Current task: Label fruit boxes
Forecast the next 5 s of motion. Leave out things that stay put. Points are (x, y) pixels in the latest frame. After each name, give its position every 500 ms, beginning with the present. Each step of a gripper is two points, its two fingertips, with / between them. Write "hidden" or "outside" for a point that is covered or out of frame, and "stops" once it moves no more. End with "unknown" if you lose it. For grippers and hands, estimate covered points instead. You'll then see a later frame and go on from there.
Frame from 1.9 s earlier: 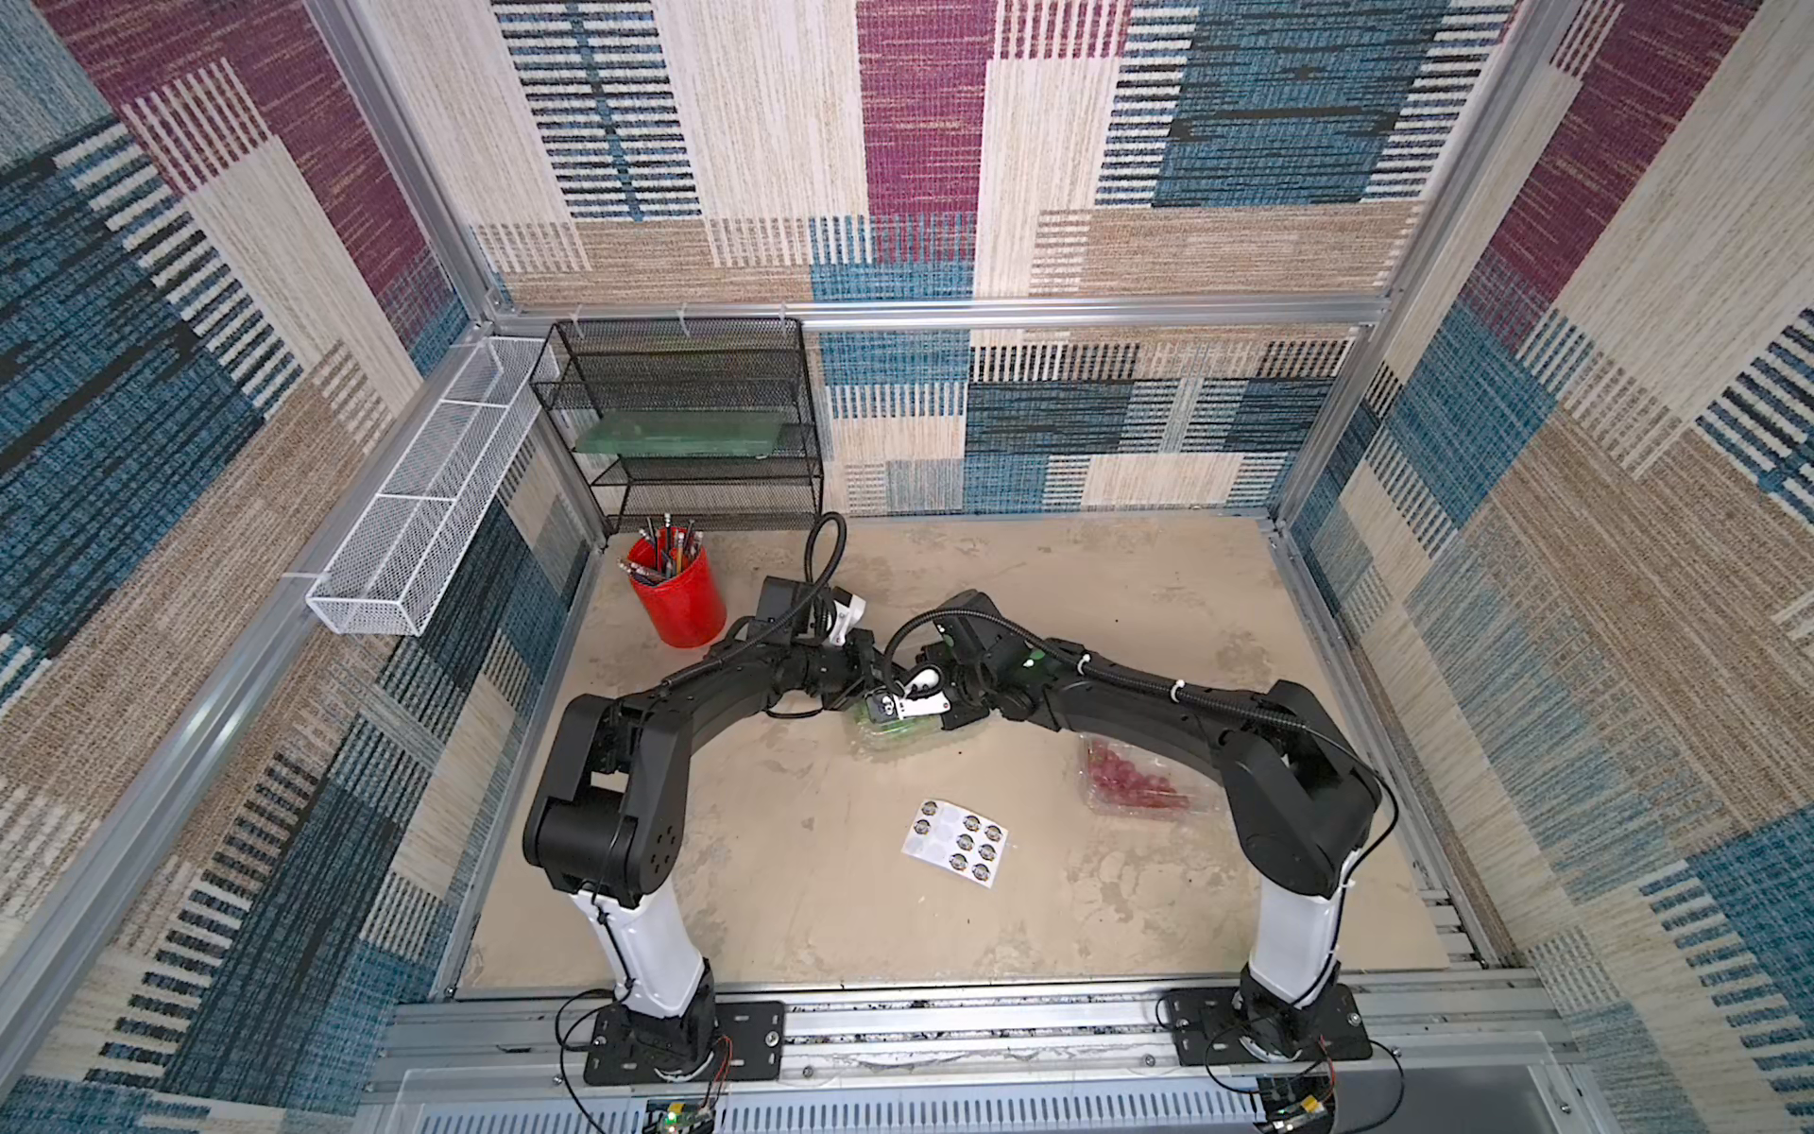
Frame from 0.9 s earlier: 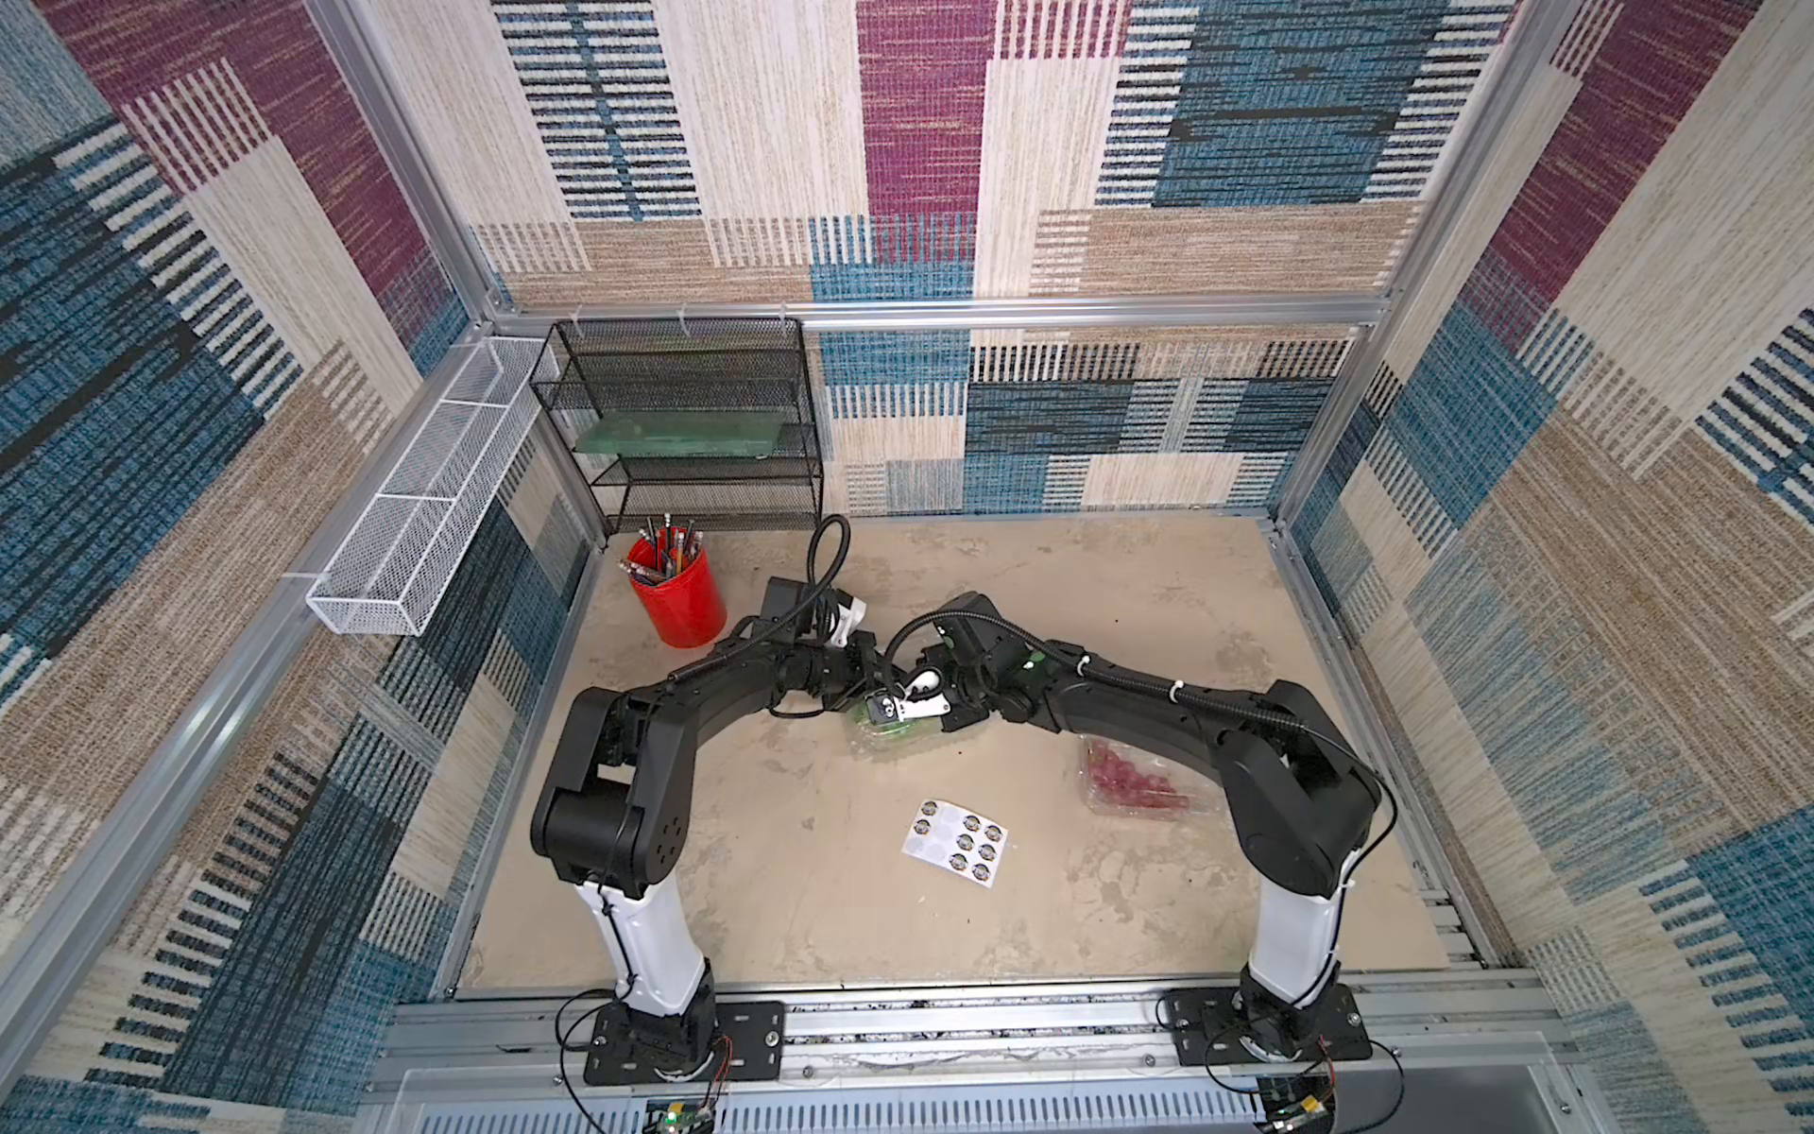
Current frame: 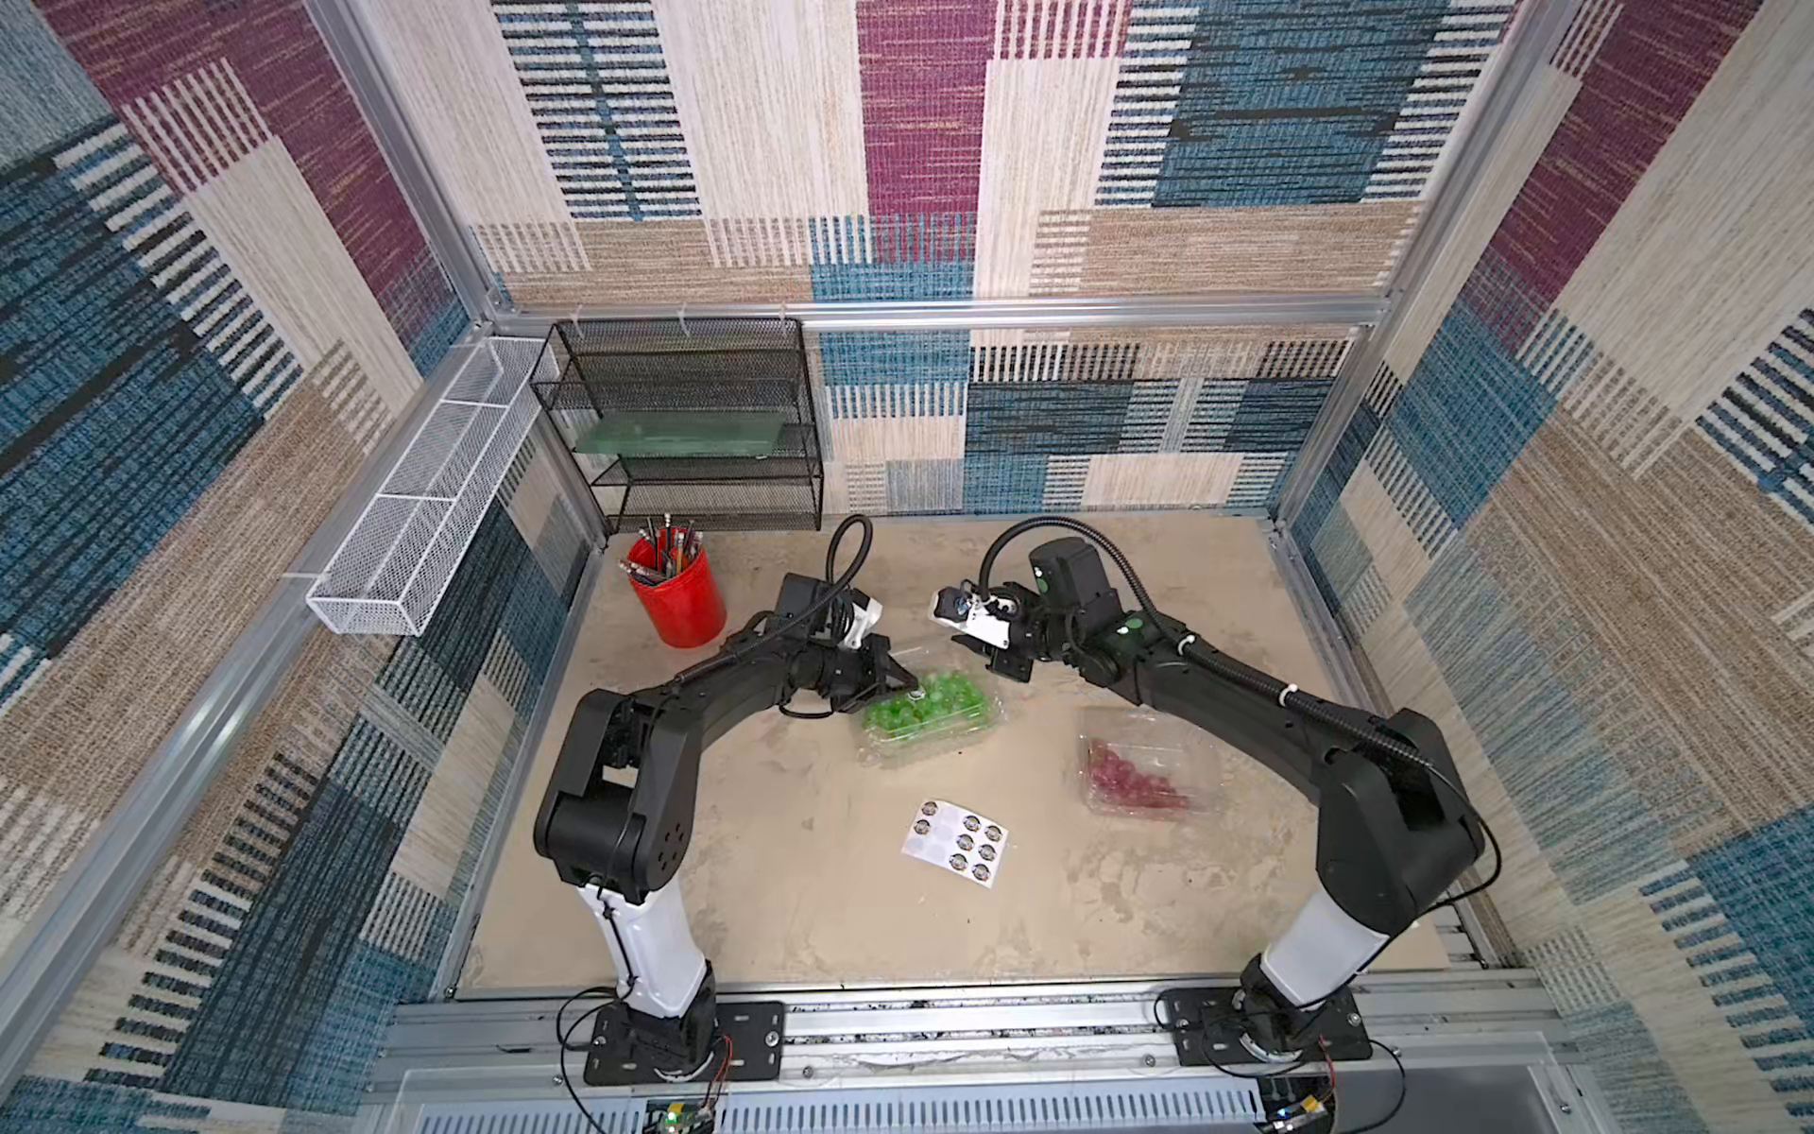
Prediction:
robot's left gripper: (917, 685)/(917, 685) (900, 681)/(900, 681) (886, 695)/(886, 695) (881, 699)/(882, 699) (882, 701)/(883, 701) (883, 701)/(883, 701) (883, 700)/(883, 699) (882, 699)/(883, 699) (882, 698)/(883, 698) (882, 698)/(882, 698) (864, 679)/(878, 674)
robot's right gripper: (954, 638)/(958, 622) (942, 639)/(948, 628) (902, 670)/(904, 668) (900, 689)/(903, 687) (903, 694)/(906, 692) (923, 683)/(925, 682) (909, 683)/(911, 681) (913, 691)/(916, 689) (908, 687)/(911, 684) (915, 691)/(918, 689) (948, 692)/(958, 686)

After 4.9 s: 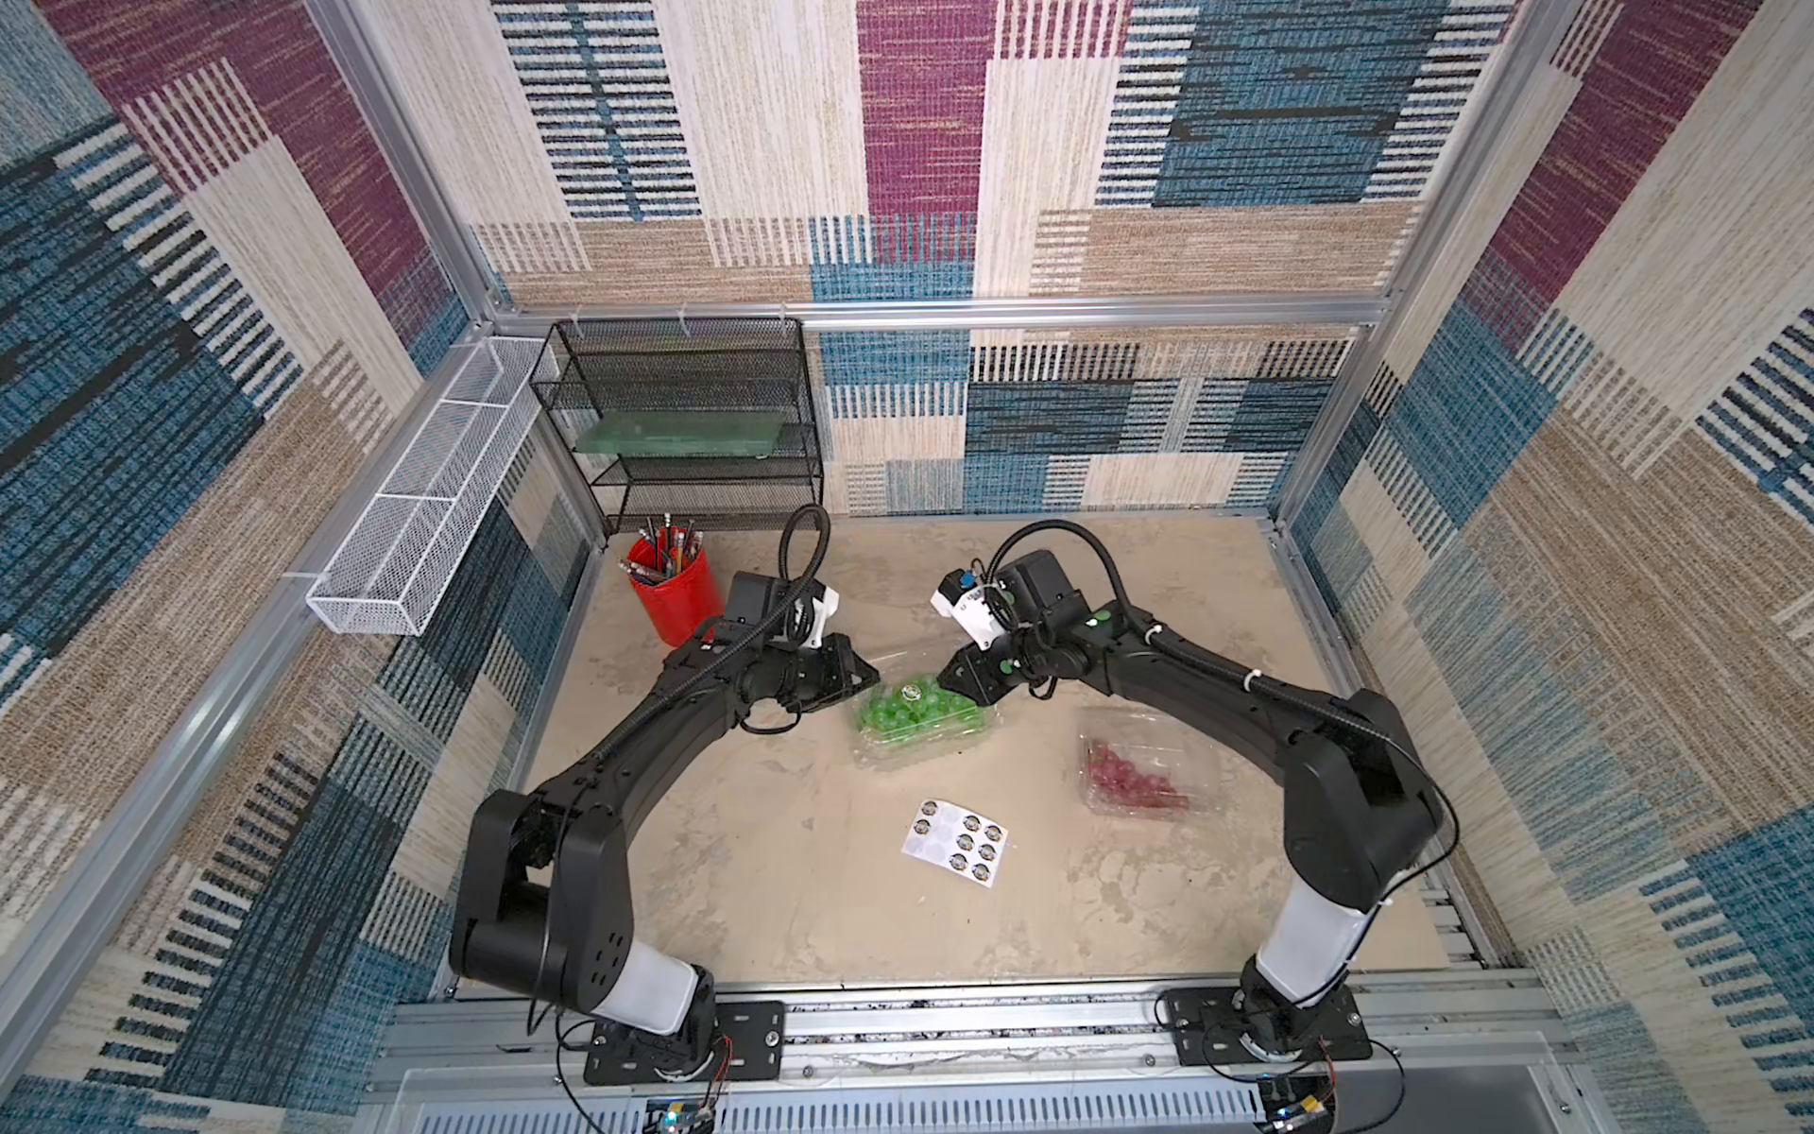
white sticker sheet: (955, 839) (955, 839) (955, 839) (954, 844) (946, 856) (936, 870) (933, 876) (933, 864) (944, 802) (954, 769) (952, 777)
small round sticker: (930, 811) (930, 811) (930, 811) (930, 813) (925, 820) (916, 832) (914, 833) (917, 819) (934, 767) (956, 751) (960, 769)
robot's left gripper: (873, 679)/(878, 677) (841, 736)/(865, 730) (833, 767)/(854, 762) (865, 846)/(869, 845) (872, 877)/(876, 876) (876, 882)/(878, 881) (881, 875)/(883, 875) (876, 870)/(877, 870) (881, 784)/(900, 787) (899, 737)/(917, 772) (922, 768)/(926, 807)
robot's right gripper: (941, 680)/(948, 676) (968, 790)/(989, 776) (959, 816)/(979, 803) (954, 821)/(974, 808) (948, 843)/(965, 831) (939, 856)/(954, 845) (925, 858)/(938, 848) (931, 852)/(931, 851) (950, 785)/(950, 784) (980, 762)/(980, 760) (980, 791)/(980, 789)

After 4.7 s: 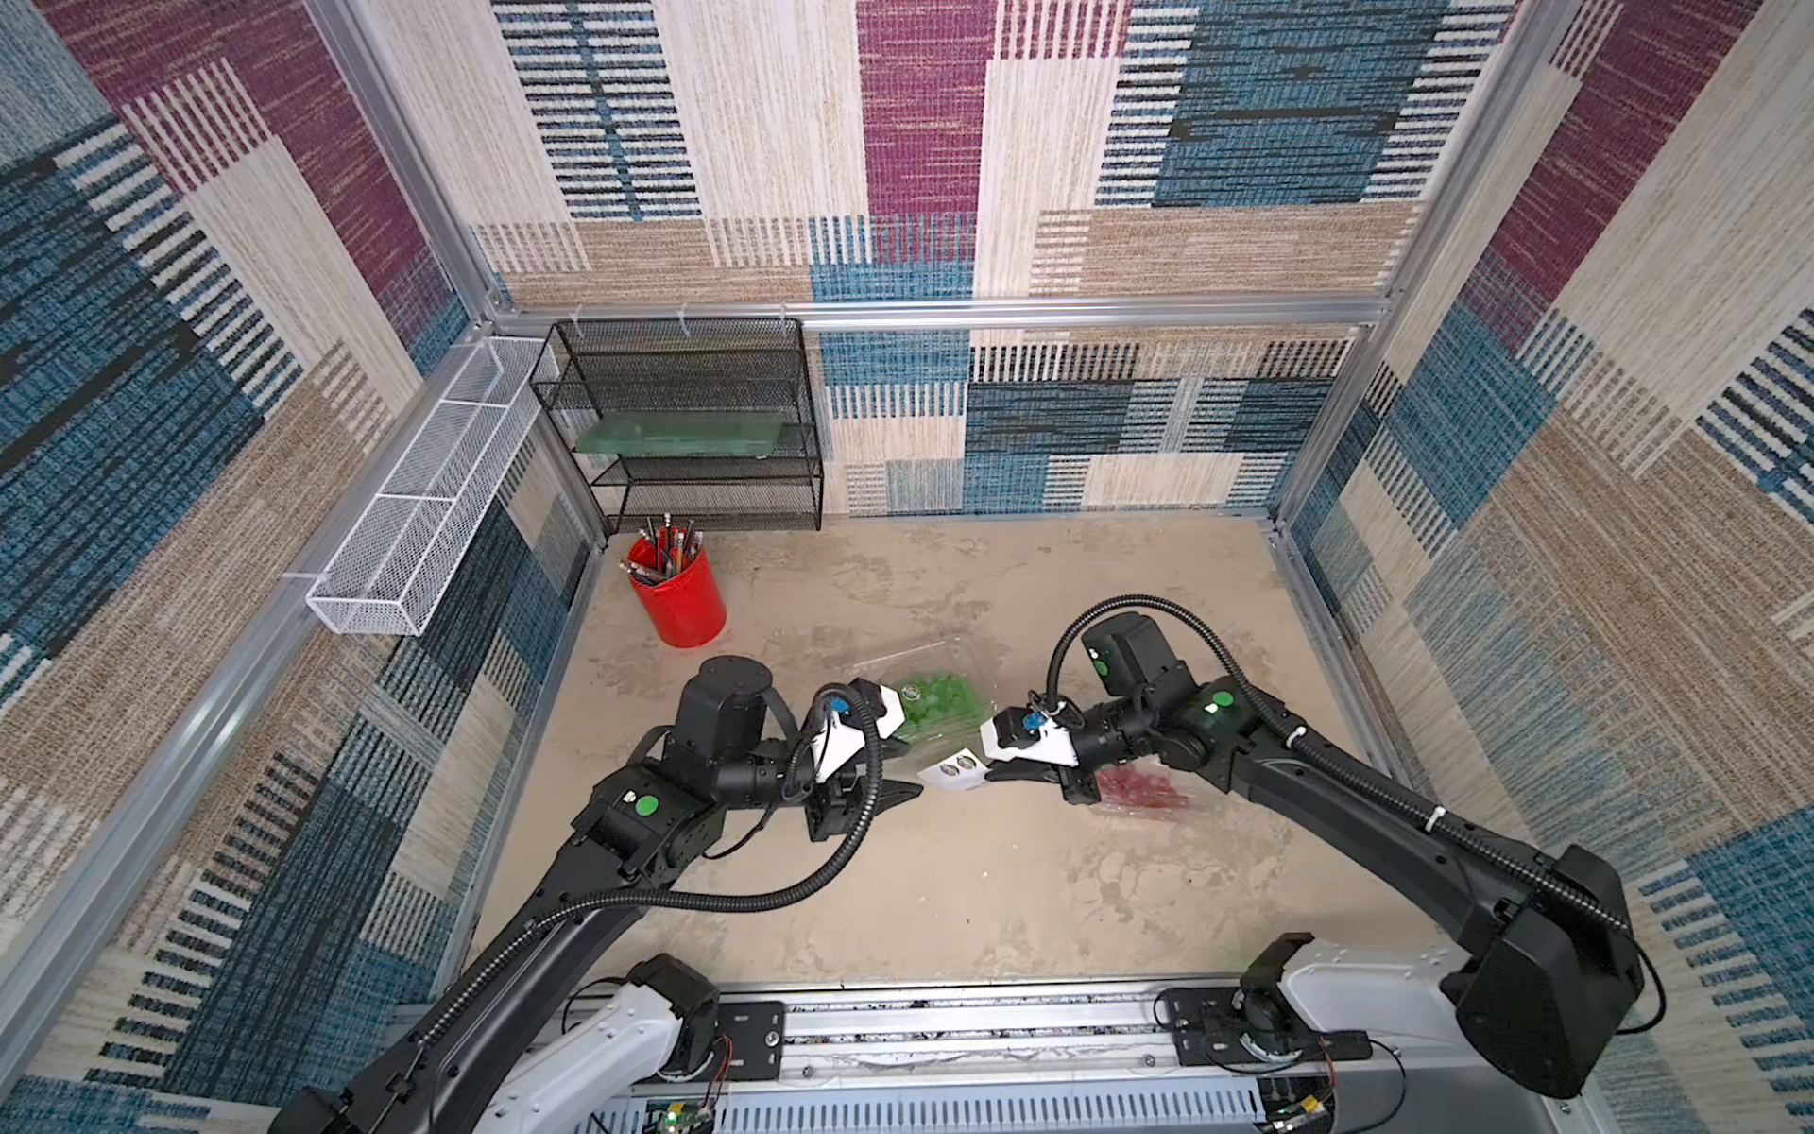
robot's left gripper: (909, 750)/(920, 789) (928, 778)/(931, 816) (932, 790)/(933, 813) (926, 774)/(928, 815) (930, 788)/(931, 811) (932, 799)/(932, 805) (935, 798)/(935, 799) (940, 757)/(940, 758) (950, 743)/(951, 744) (958, 747)/(958, 747) (965, 753)/(965, 754)
robot's right gripper: (987, 776)/(987, 774) (974, 791)/(974, 788) (967, 793)/(966, 791) (969, 799)/(968, 797) (969, 800)/(968, 798) (969, 800)/(968, 798) (980, 784)/(977, 772) (1020, 765)/(1023, 735) (983, 767)/(986, 738) stops

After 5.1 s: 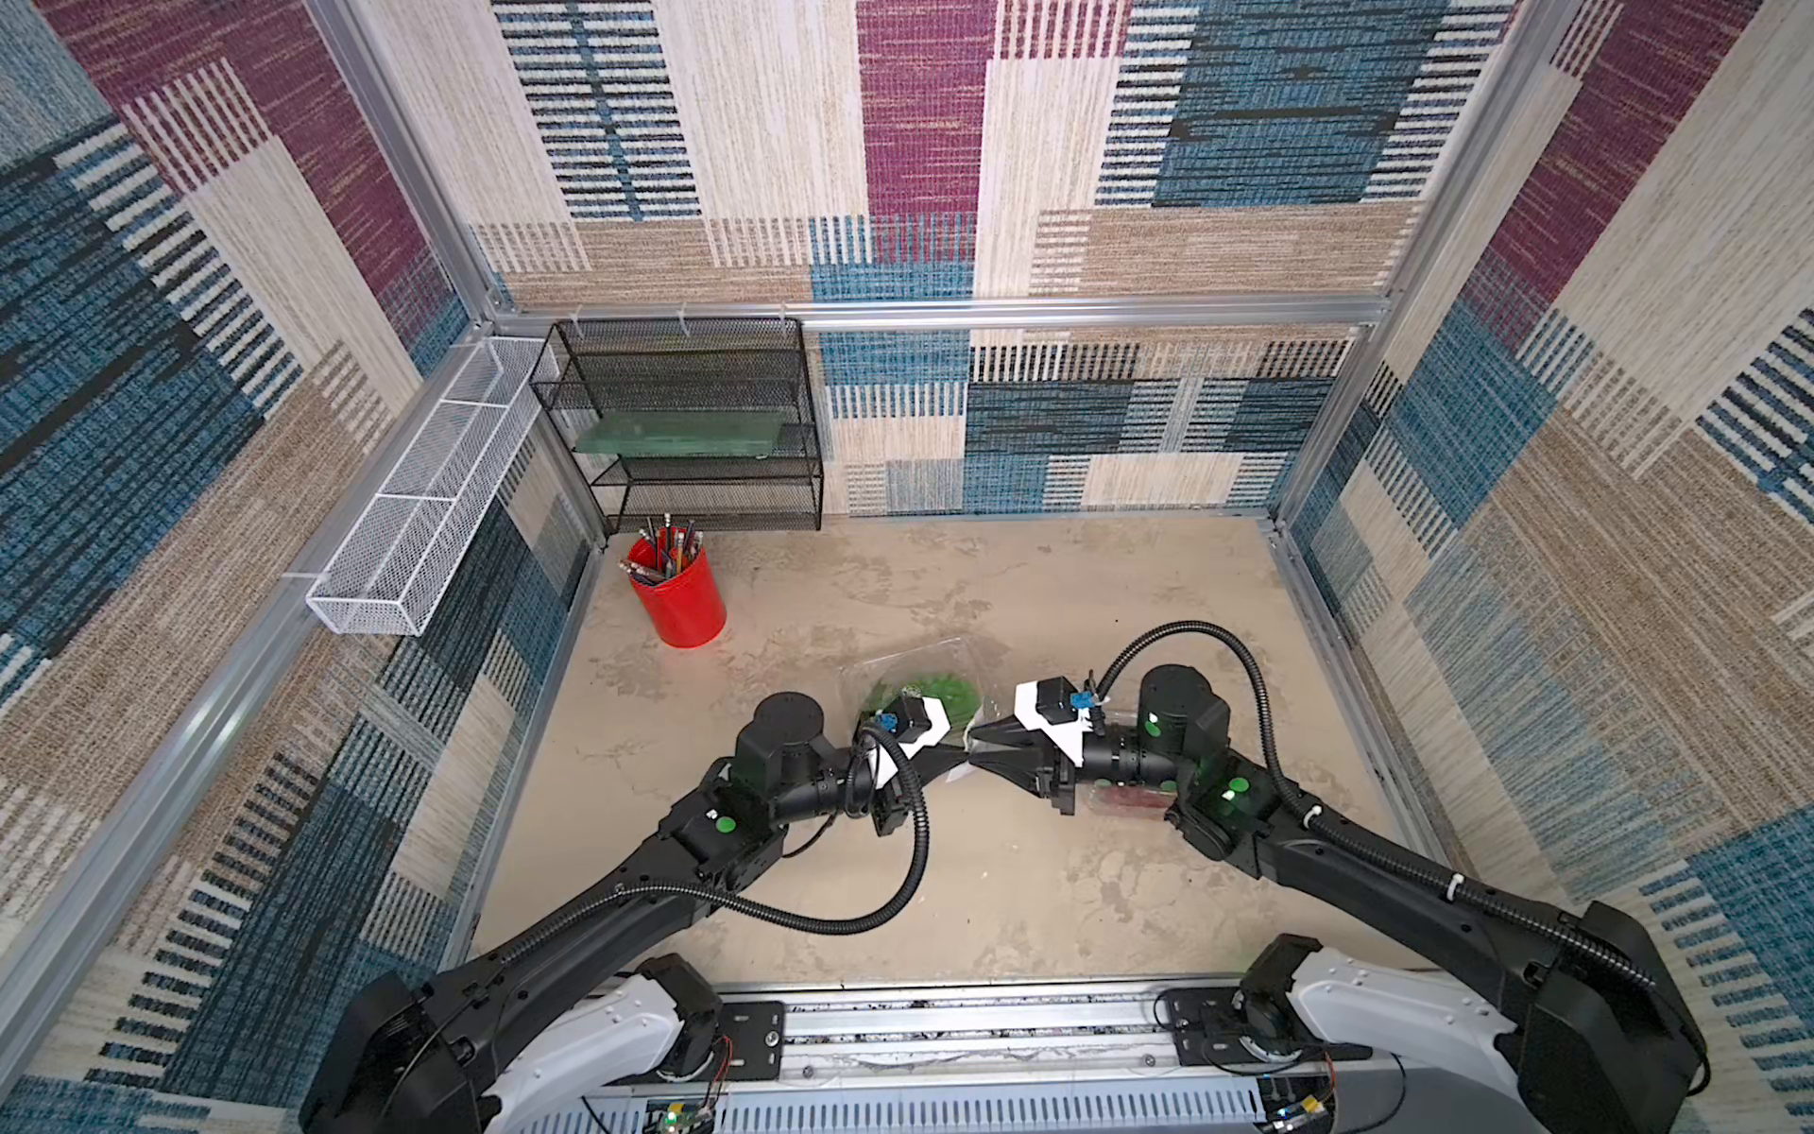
white sticker sheet: (958, 746) (958, 743) (965, 742) (970, 752) (969, 766) (965, 782) stops
small round sticker: (969, 740) (962, 742) (969, 742) (984, 745) (990, 760) (987, 779) stops
robot's left gripper: (966, 755)/(966, 755) (967, 756)/(968, 757) (966, 755)/(967, 756) (967, 762)/(967, 763) (969, 778)/(969, 779) (973, 790)/(973, 790) (972, 782)/(974, 798) (969, 797)/(970, 809) stops
robot's right gripper: (969, 757)/(972, 735) (966, 758)/(968, 741) (971, 749)/(971, 744) (995, 738)/(995, 734) (1008, 781)/(1006, 732) (1005, 797)/(996, 758) (1002, 779)/(1002, 777) stops

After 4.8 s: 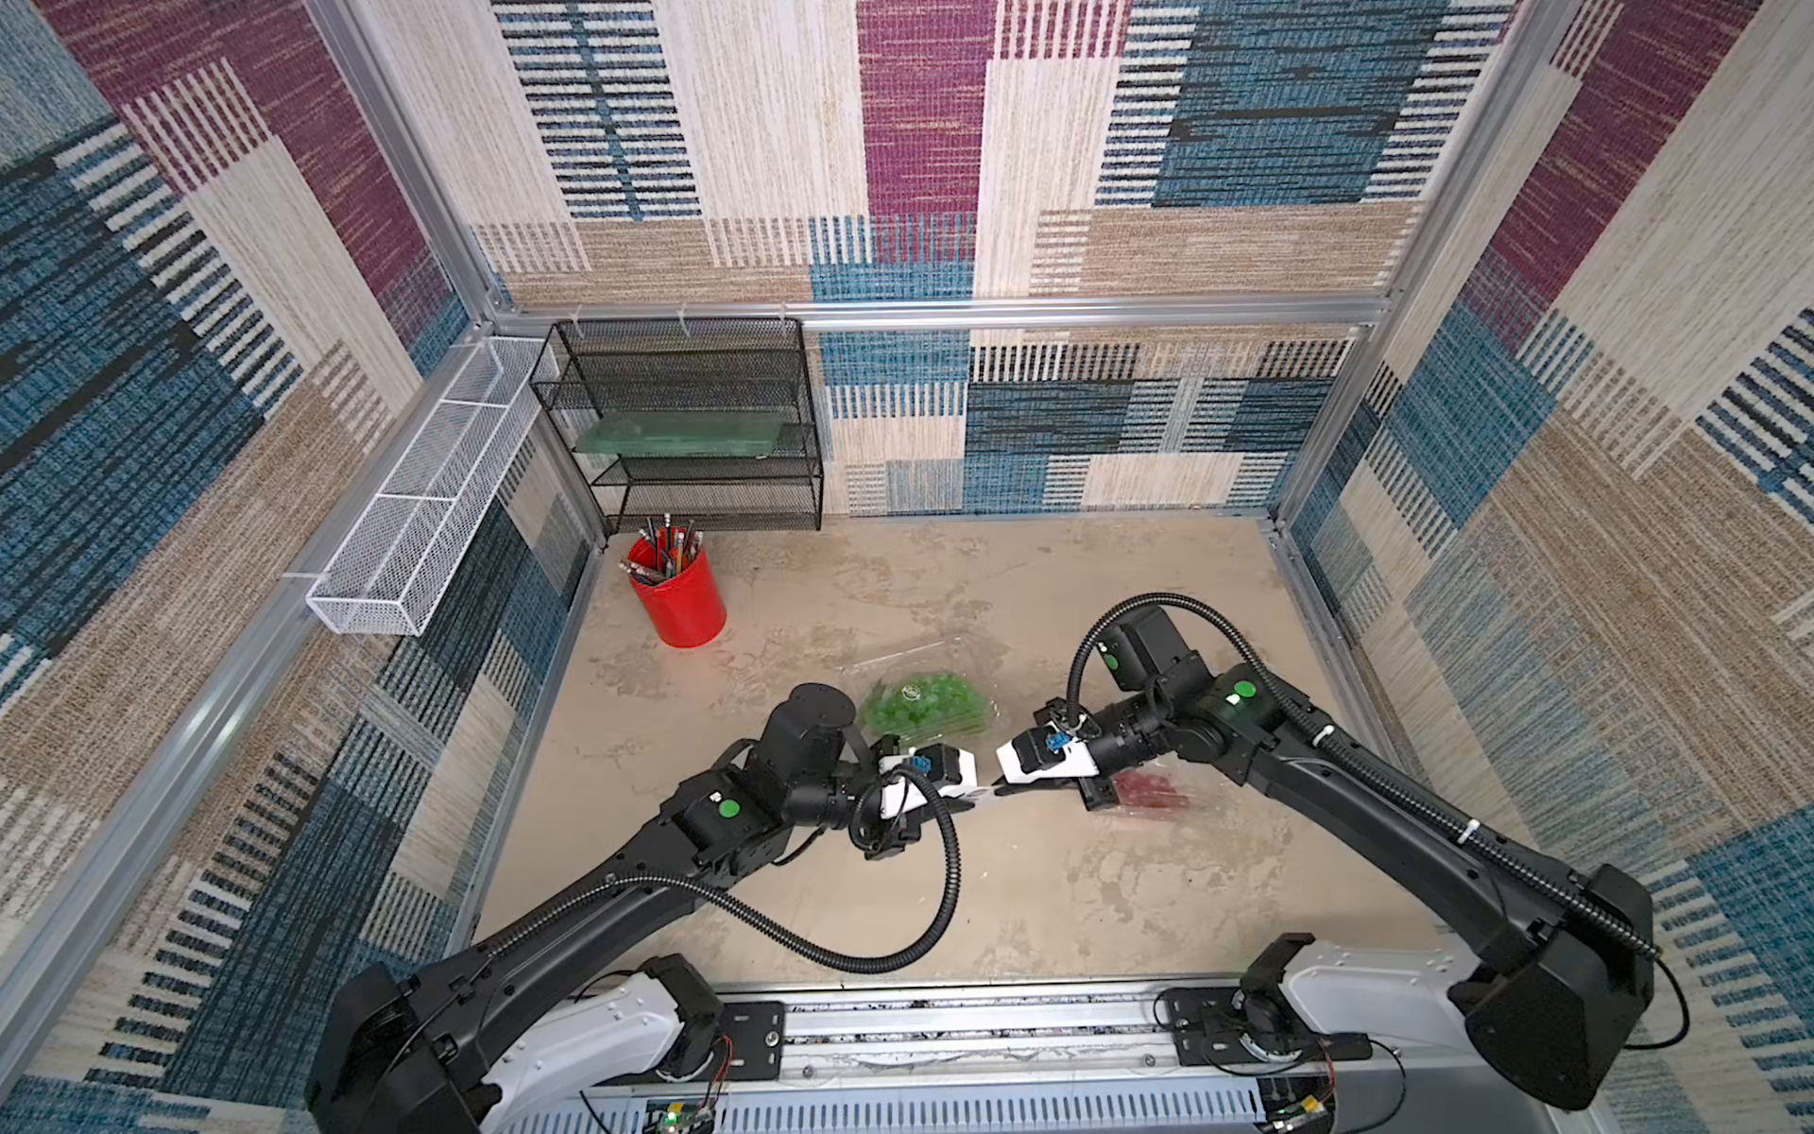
white sticker sheet: (964, 788) (969, 770) (976, 754) (981, 745) (977, 739) (976, 736) (977, 733) (982, 730) (991, 731) (984, 744) (976, 751)
small round sticker: (984, 788) (987, 763) (992, 743) (991, 735) (986, 736) (982, 739) (979, 743) (979, 746) (984, 746) (999, 746) (1018, 731)
robot's left gripper: (970, 799)/(971, 806) (971, 797)/(971, 798) (967, 757)/(967, 758) stops
robot's right gripper: (996, 791)/(996, 788) (1003, 793)/(997, 775) (1032, 768)/(1033, 728) (989, 778)/(991, 743) (978, 770)/(980, 741) (970, 768)/(970, 745) (971, 761)/(971, 749) (976, 757)/(976, 749) (985, 750)/(986, 748) (1007, 748)/(1007, 746) (1026, 738)/(1026, 736)

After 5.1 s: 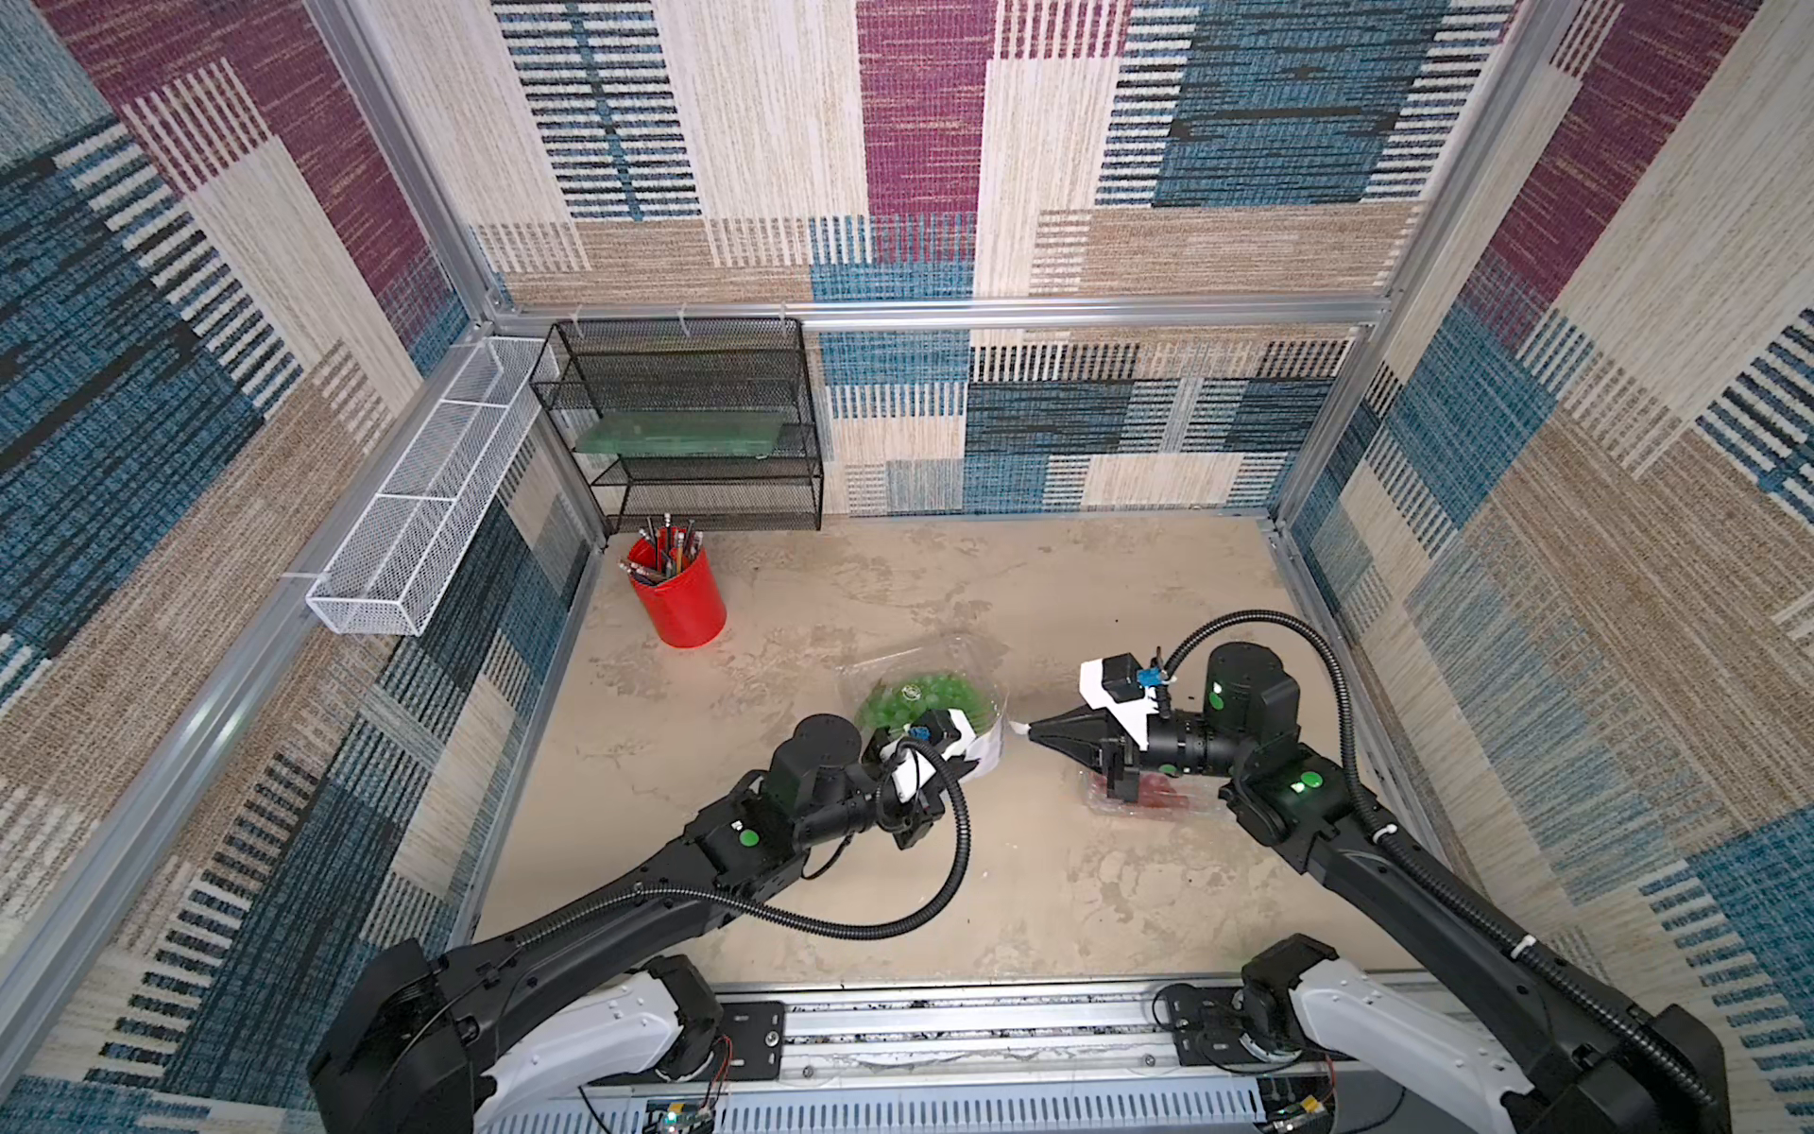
white sticker sheet: (975, 751) (981, 802) (980, 820) stops
small round sticker: (1020, 729) (1060, 672) (1069, 664) (1071, 668) hidden hidden hidden hidden hidden hidden hidden
robot's left gripper: (974, 763)/(975, 764) (988, 809)/(989, 809) (990, 819)/(990, 819) (928, 813)/(941, 819) (888, 779)/(930, 797) (901, 755)/(942, 773) (894, 754)/(937, 770) stops
robot's right gripper: (1030, 731)/(1031, 730) (1068, 679)/(1069, 677) (1076, 671)/(1077, 670) (1074, 673)/(1076, 672) (1094, 676)/(1095, 675) (1147, 690)/(1148, 690) (1162, 737)/(1164, 737) (1164, 760)/(1166, 759) (1158, 758)/(1160, 758) (1142, 759)/(1145, 758) (1122, 754)/(1139, 752)

